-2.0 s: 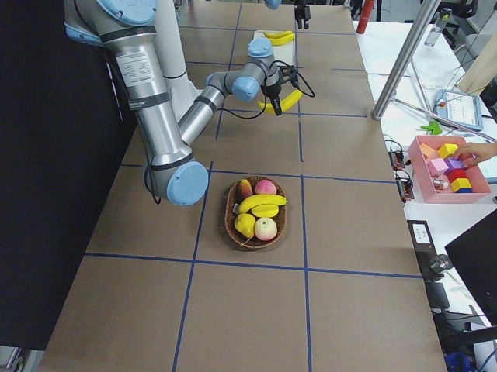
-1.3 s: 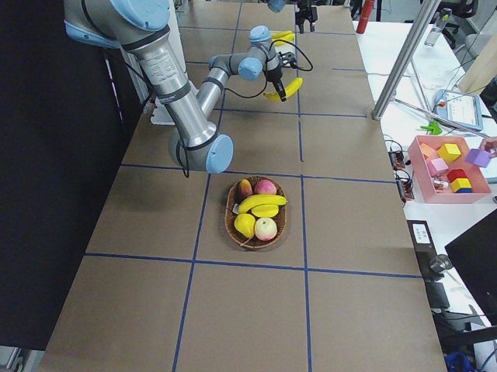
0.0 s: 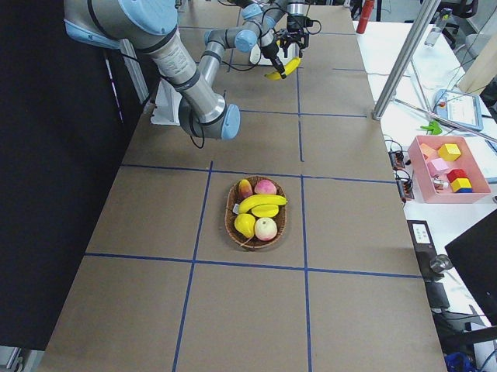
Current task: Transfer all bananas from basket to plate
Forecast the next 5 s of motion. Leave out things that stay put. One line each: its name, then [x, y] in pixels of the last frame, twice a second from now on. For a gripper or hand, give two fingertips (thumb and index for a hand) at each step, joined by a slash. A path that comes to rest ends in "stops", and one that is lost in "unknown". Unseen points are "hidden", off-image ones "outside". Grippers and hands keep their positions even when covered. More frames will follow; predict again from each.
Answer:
yellow banana: [285, 71] [284, 71] [283, 70] [281, 70] [281, 70] [280, 70] [283, 63] [285, 55] [283, 50] [281, 45] [280, 44]
robot's left gripper: [285, 58]/[299, 58] [282, 63]/[295, 63] [284, 65]/[297, 65] [286, 65]/[296, 66] [288, 66]/[293, 66] [288, 66]/[293, 66] [290, 65]/[295, 66] [293, 49]/[298, 49] [288, 38]/[291, 39] [284, 37]/[286, 39] [281, 38]/[284, 39]
robot's right gripper: [281, 74]/[284, 78] [281, 74]/[284, 77] [279, 74]/[282, 77] [279, 73]/[282, 76] [278, 70]/[281, 75] [275, 64]/[281, 72] [275, 57]/[282, 66] [283, 67]/[290, 77] [286, 85]/[295, 96] [285, 91]/[294, 102] [285, 91]/[293, 103]

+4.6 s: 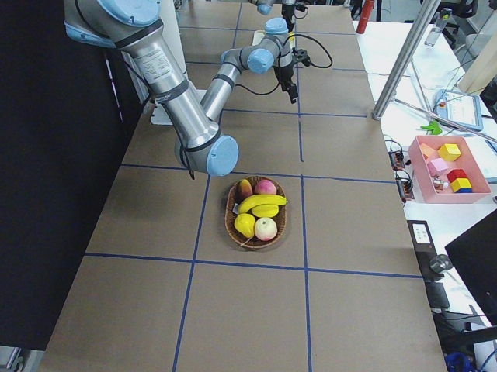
robot's left gripper: [283, 38]/[285, 39] [281, 38]/[284, 39] [283, 33]/[289, 37] [292, 27]/[299, 28] [297, 27]/[303, 28] [295, 33]/[301, 34] stops
robot's right gripper: [285, 91]/[293, 102] [284, 92]/[293, 103] [284, 93]/[292, 104] [271, 108]/[279, 120] [256, 127]/[262, 141] [251, 139]/[256, 153] [249, 164]/[255, 176] [251, 186]/[259, 196] [252, 193]/[259, 203] [251, 194]/[258, 203] [250, 198]/[257, 207]

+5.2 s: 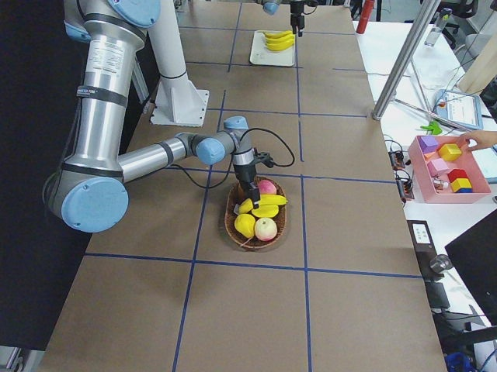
yellow banana: [262, 202] [262, 202] [265, 184] [269, 164] [274, 138] [279, 112] [285, 91] [291, 79] [294, 70] [293, 67] [293, 64]
human hand: [468, 150]/[457, 139] [460, 156]/[446, 144] outside outside outside outside outside outside outside outside outside
robot's left gripper: [293, 35]/[299, 37] [293, 35]/[299, 37] [293, 35]/[299, 37] [293, 35]/[299, 37] [295, 35]/[300, 37] [301, 36]/[307, 37] [301, 47]/[305, 47] [302, 53]/[304, 52] [299, 62]/[300, 60] [296, 67]/[297, 66] [296, 70]/[296, 69]
robot's right gripper: [250, 200]/[256, 208] [251, 202]/[255, 206] [253, 195]/[257, 198] [258, 169]/[262, 172] [270, 133]/[273, 138] [272, 101]/[274, 106] [278, 92]/[279, 98] [285, 77]/[285, 83] [283, 66]/[283, 72] stops

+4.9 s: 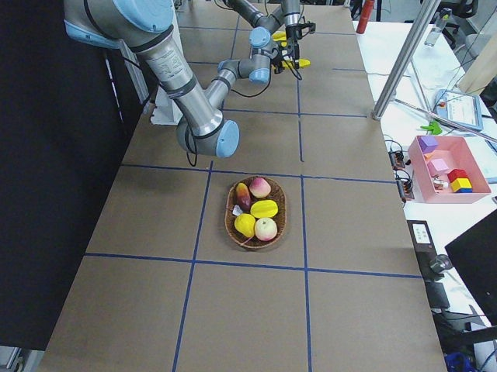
yellow banana: [293, 64] hidden hidden hidden [287, 48] [285, 49] [281, 50] stops
robot's left gripper: [296, 69]/[296, 69] [296, 70]/[296, 69] [296, 69]/[296, 69] [293, 68]/[294, 68] [294, 55]/[296, 56] [287, 49]/[290, 51] [285, 48]/[288, 50] [285, 46]/[290, 50] [289, 30]/[297, 34] [295, 7]/[298, 12] outside
robot's right gripper: [282, 62]/[282, 68] [282, 60]/[283, 70] [281, 55]/[283, 73] [287, 71]/[288, 88] [292, 94]/[292, 110] [284, 110]/[288, 124] [282, 115]/[287, 129] [281, 115]/[286, 129] [283, 115]/[289, 130] [290, 133]/[298, 150] [290, 159]/[301, 178]

